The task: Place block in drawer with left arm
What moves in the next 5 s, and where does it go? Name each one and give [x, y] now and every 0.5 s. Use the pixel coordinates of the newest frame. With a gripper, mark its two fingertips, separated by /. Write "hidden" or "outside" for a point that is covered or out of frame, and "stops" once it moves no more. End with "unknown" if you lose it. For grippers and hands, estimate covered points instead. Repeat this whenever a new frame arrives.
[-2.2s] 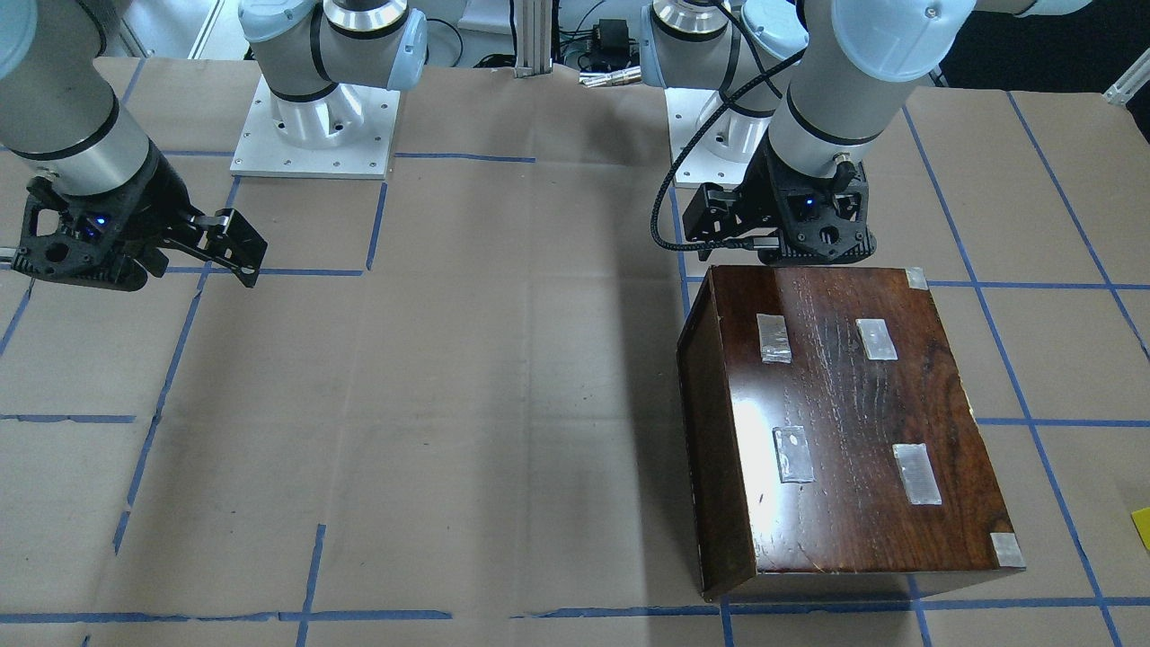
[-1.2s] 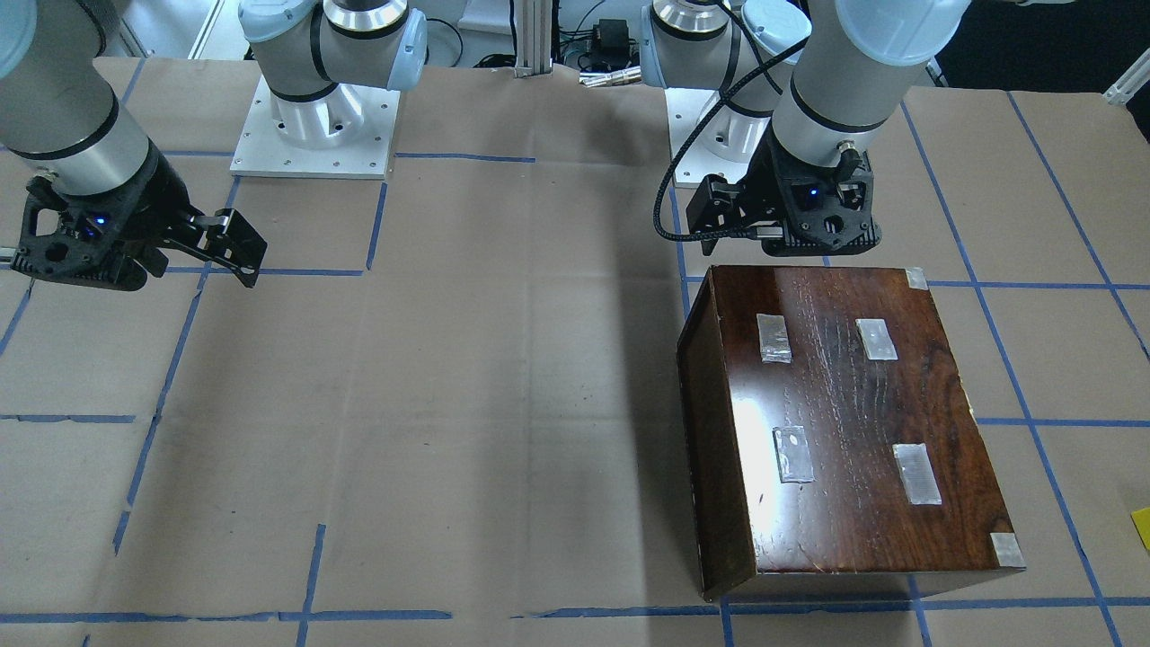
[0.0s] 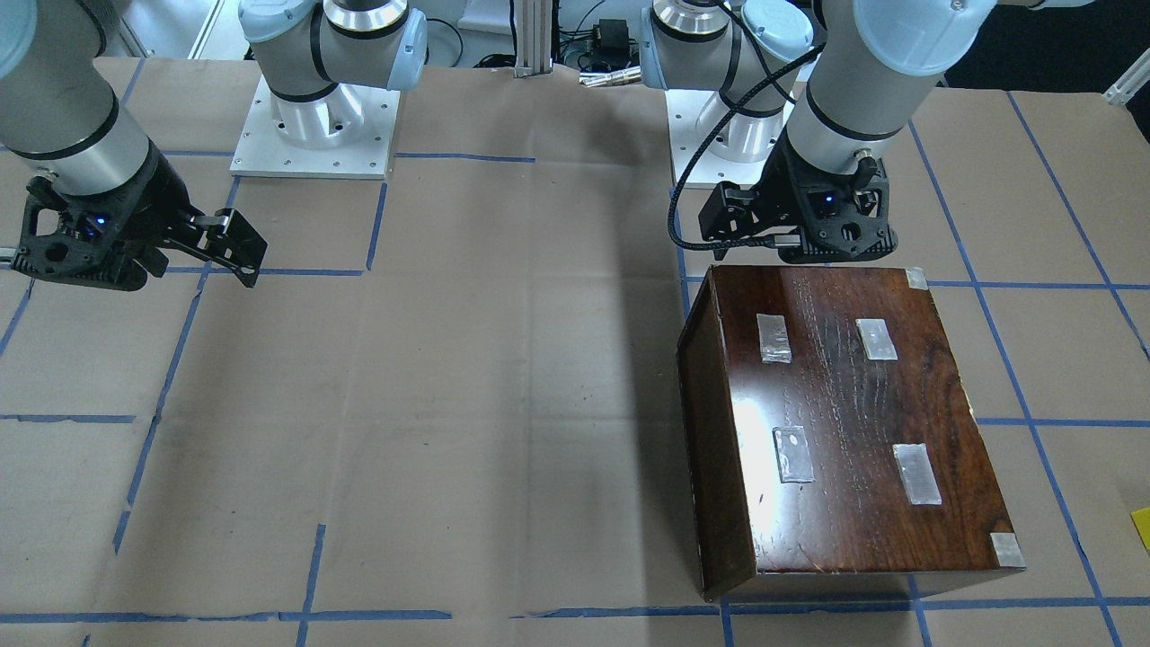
robot's left gripper: [804, 251]/[725, 255] [895, 282]/[816, 285] [1016, 319]/[939, 313] [1057, 347]/[997, 344] [1044, 383]/[996, 377] [1027, 407]/[983, 397] [1013, 416]/[971, 405] [998, 423]/[957, 412] [1001, 432]/[959, 421] [996, 435]/[955, 424] [1006, 430]/[962, 420]

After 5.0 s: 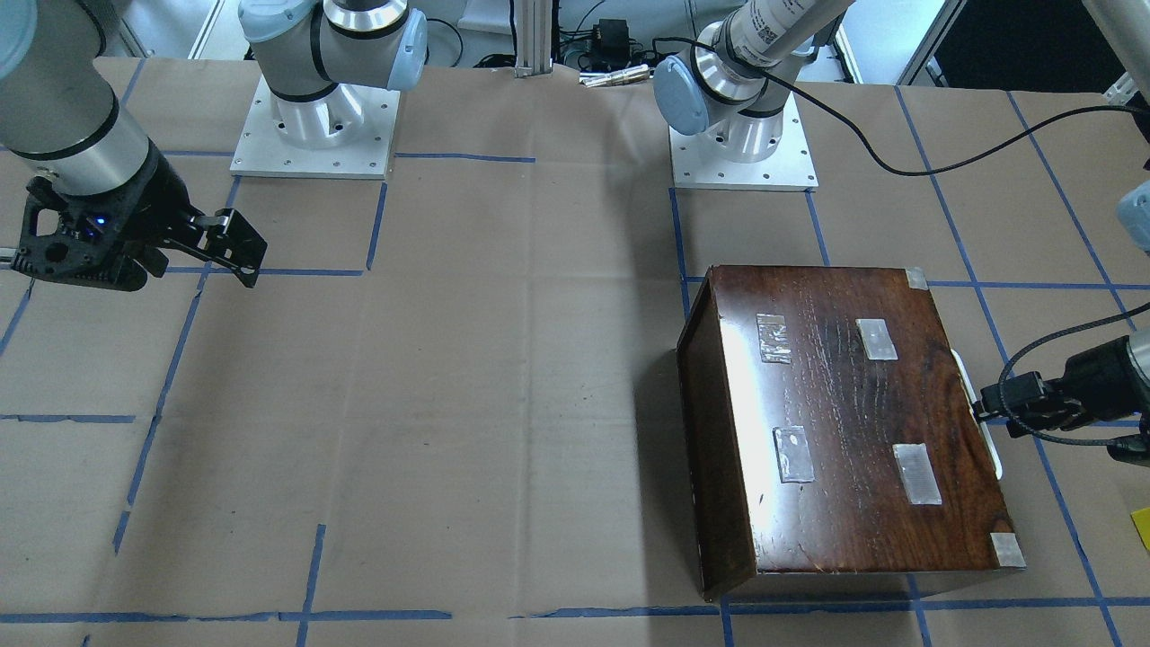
light wooden drawer: [888, 430] [904, 428] [921, 427] [938, 426] [954, 426] [971, 426] [979, 427] [986, 429] stops
robot's left gripper: [1005, 431]/[960, 420] [1032, 425]/[981, 416] [1053, 417]/[1000, 411] [1077, 419]/[1023, 414] [1095, 417]/[1041, 411] [1106, 413]/[1052, 405] [1114, 415]/[1061, 408] [1132, 413]/[1076, 405] outside/[1133, 411] outside outside

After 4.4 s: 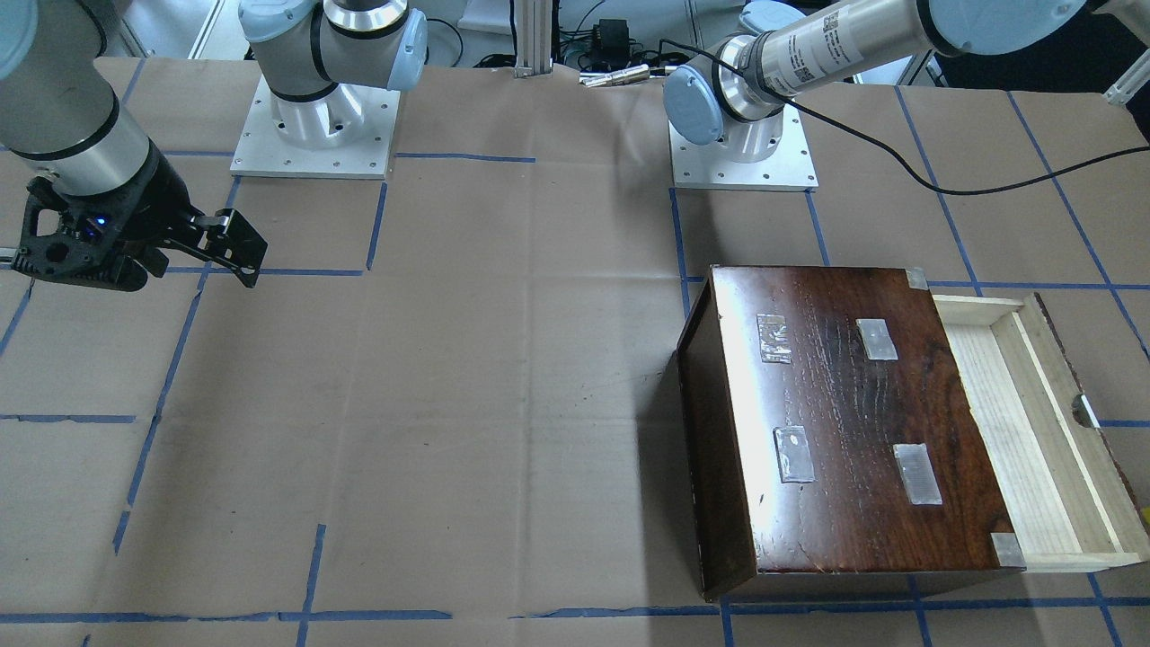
yellow block: [1148, 528] [1148, 528] [1148, 528] hidden hidden hidden [1082, 358] [1062, 369] [1032, 386] [1007, 399] [1002, 398]
robot's left gripper: outside outside outside outside/[1143, 533] outside outside outside/[1131, 387] [1039, 368]/[1001, 365] [1034, 409]/[995, 406] [1010, 411]/[973, 407] [1002, 411]/[965, 407]

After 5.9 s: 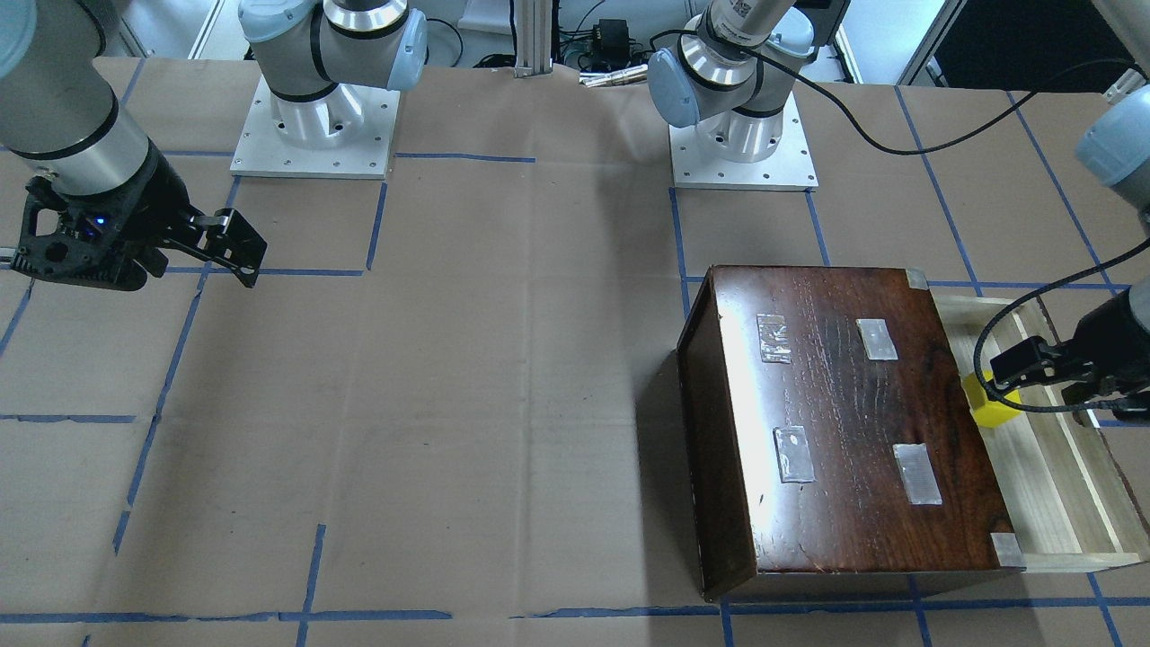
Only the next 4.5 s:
robot's left gripper: [1054, 404]/[984, 397] [1055, 338]/[981, 334] [931, 261]/[853, 260] [838, 232]/[759, 229] [818, 231]/[738, 227] stops

